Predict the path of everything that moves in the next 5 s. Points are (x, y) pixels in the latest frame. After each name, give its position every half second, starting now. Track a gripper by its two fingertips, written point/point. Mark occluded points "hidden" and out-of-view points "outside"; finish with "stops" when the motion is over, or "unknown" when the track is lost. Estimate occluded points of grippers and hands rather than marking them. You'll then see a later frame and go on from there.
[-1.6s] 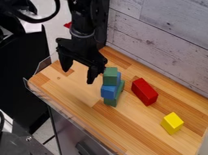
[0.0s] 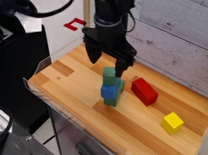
green cube: (110, 76) (110, 76) (110, 76) (110, 76) (110, 76) (107, 75) (116, 83) (127, 109) (135, 121) (137, 123) (137, 123)
black robot gripper: (93, 63)/(118, 77) (97, 74)/(123, 84) (97, 78)/(123, 85) (96, 79)/(121, 84) (100, 82)/(119, 84) (97, 80)/(116, 83) (105, 86)/(123, 94) (117, 110)/(133, 121) (123, 122)/(139, 134) (123, 121)/(140, 133) (114, 107)/(134, 120)

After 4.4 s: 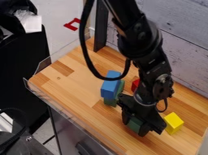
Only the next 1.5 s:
black robot gripper: (125, 124)/(141, 136) (116, 110)/(135, 122) (106, 96)/(129, 109) (98, 84)/(124, 98)

